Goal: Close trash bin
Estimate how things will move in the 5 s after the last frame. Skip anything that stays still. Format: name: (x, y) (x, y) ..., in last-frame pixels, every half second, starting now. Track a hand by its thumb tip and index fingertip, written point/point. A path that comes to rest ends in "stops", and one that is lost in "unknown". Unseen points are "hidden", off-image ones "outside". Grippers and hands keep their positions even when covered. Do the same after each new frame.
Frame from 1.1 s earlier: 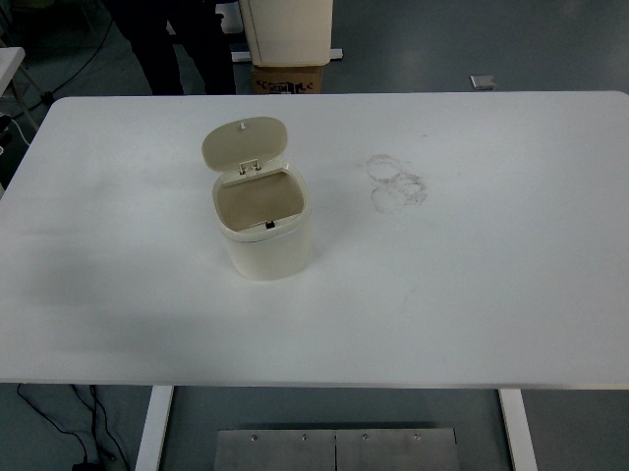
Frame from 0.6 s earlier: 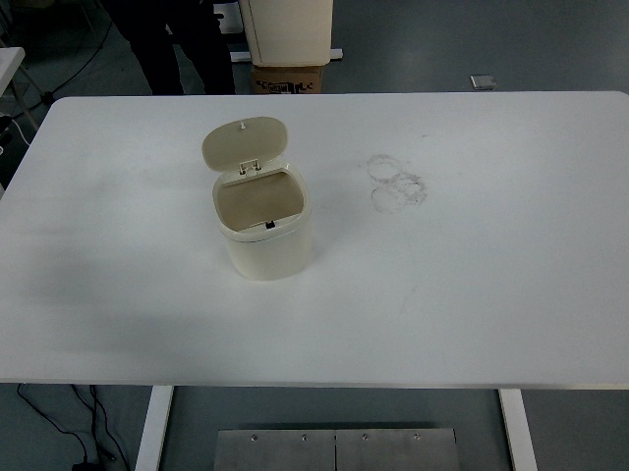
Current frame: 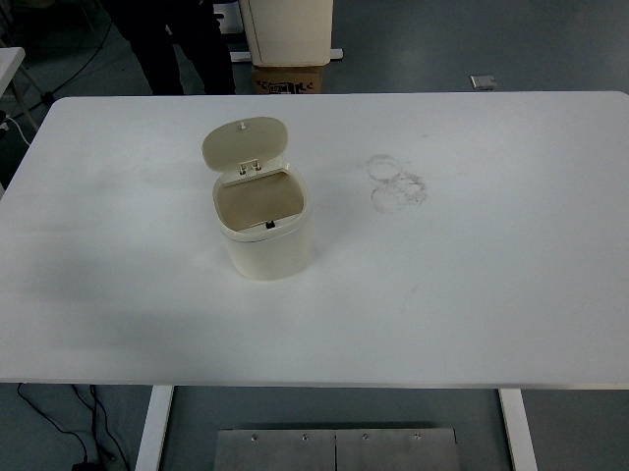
cream trash bin lid: (245, 143) (245, 143) (245, 143) (245, 143) (245, 143) (245, 143) (245, 143) (250, 155) (258, 185) (260, 195) (260, 196)
black and white robot hand: outside outside outside (81, 96)/(54, 62) (145, 109)/(139, 56) (203, 133)/(224, 64) (222, 157)/(266, 84) (236, 192)/(288, 124) (250, 234)/(306, 171) (244, 254)/(300, 193) (242, 254)/(297, 194)

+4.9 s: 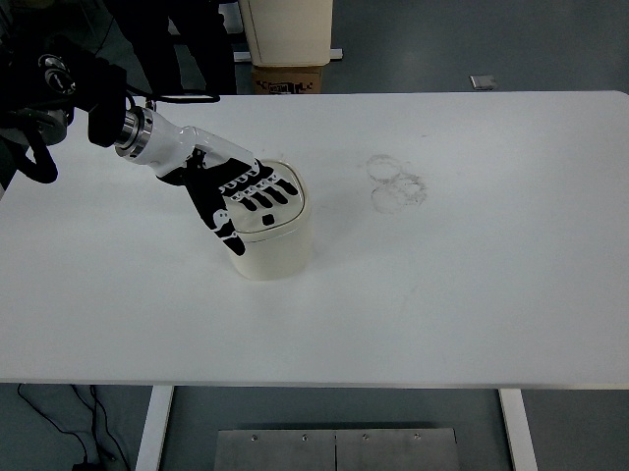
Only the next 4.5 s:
black and white robot hand: (242, 254)/(297, 193) (242, 255)/(296, 195) (239, 238)/(293, 177) (223, 144)/(260, 83) (152, 53)/(155, 6) outside outside outside (2, 136)/(21, 110) (13, 142)/(32, 117)

